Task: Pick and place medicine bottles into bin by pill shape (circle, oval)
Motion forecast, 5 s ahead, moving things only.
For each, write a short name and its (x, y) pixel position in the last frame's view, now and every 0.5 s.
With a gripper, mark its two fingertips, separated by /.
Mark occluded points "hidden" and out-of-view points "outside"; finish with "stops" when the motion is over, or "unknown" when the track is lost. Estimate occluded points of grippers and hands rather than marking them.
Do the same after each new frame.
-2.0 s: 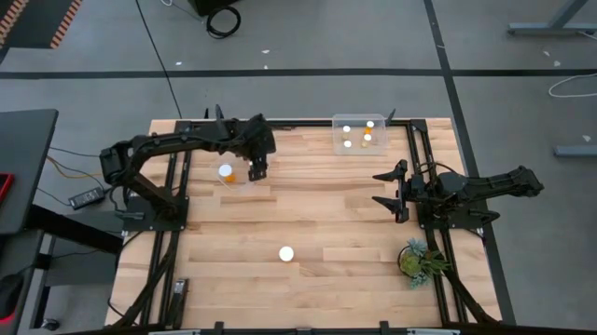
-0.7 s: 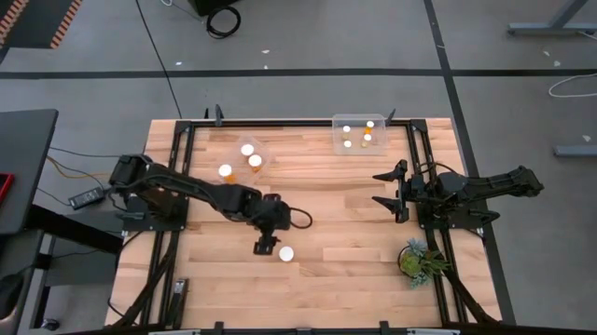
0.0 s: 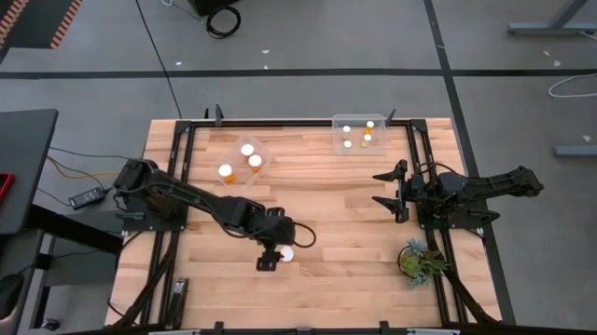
robot's left gripper: (286, 238)/(284, 256) (294, 248)/(289, 266) (297, 244)/(287, 266) (293, 247)/(285, 264) (289, 248)/(283, 260) (281, 222)/(275, 235) (269, 186)/(266, 199) (252, 162)/(253, 175) (239, 155)/(240, 168) (241, 158)/(243, 170) (240, 165)/(243, 177)

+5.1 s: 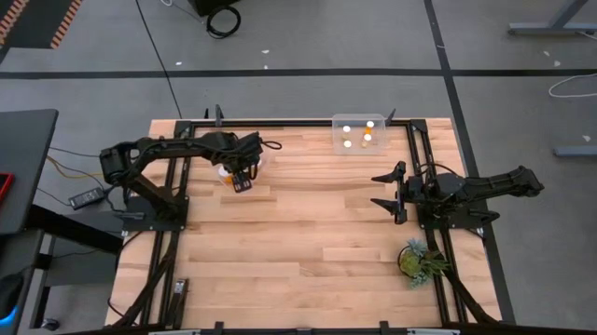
robot's left gripper: (240, 165)/(244, 177) (240, 160)/(246, 175) (250, 147)/(256, 162) (245, 150)/(252, 166) (238, 151)/(245, 167) (228, 151)/(234, 167) (223, 153)/(228, 168) (226, 166)/(229, 184) (231, 172)/(233, 190) (235, 180)/(237, 197) (235, 180)/(237, 196)

